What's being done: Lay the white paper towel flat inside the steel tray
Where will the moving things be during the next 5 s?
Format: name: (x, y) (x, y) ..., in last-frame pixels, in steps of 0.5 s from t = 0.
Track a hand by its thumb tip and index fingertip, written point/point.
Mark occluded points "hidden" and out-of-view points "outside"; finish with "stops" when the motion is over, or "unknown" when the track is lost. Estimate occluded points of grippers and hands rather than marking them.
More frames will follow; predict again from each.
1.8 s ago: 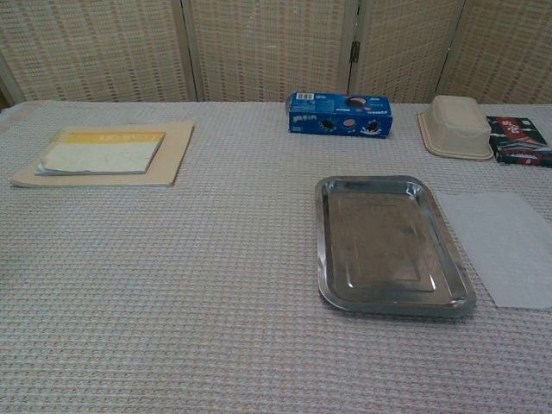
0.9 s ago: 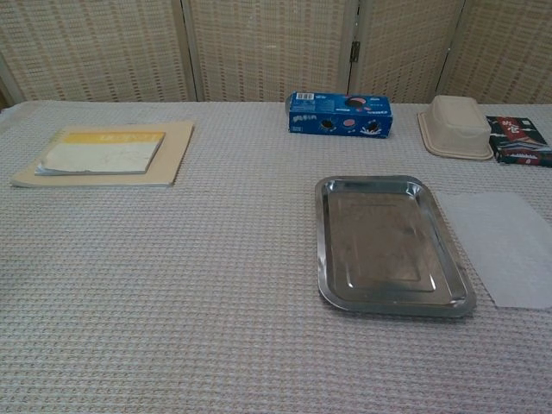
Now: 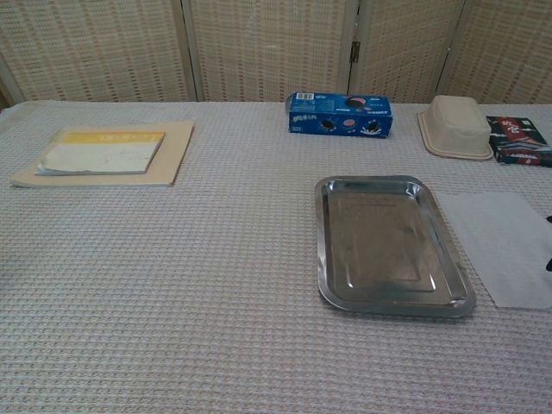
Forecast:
white paper towel: (511, 246) (513, 244) (519, 240) (528, 197) (490, 85) (392, 192) (373, 211) (332, 206) stops
five-fingered robot hand: (548, 269)/(547, 219) (546, 276)/(536, 216) (544, 281)/(530, 214) outside outside (448, 169)/(434, 191) (430, 216)/(411, 222) (429, 245)/(399, 188) (442, 198)/(411, 141) (445, 197)/(407, 154) (409, 223)/(374, 189)

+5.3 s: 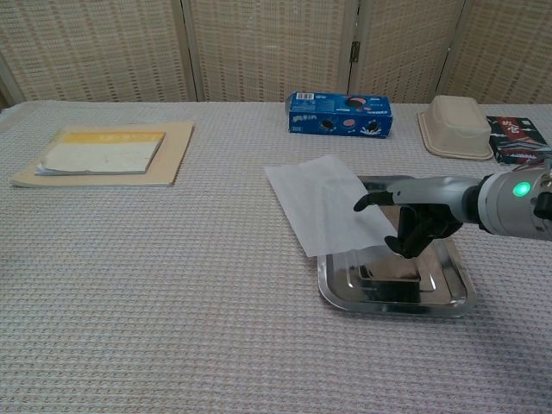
white paper towel: (332, 206) (338, 211) (357, 230) (378, 253) (380, 255) (384, 250) (387, 245) (389, 244) stops
five-fingered robot hand: (387, 238)/(354, 210) (386, 251)/(357, 227) (409, 264)/(378, 244) (431, 268)/(396, 252) (404, 250)/(372, 234) (384, 249)/(357, 234) (388, 245)/(363, 231) (392, 241)/(368, 227) (392, 233)/(368, 217) (419, 188)/(383, 151) outside

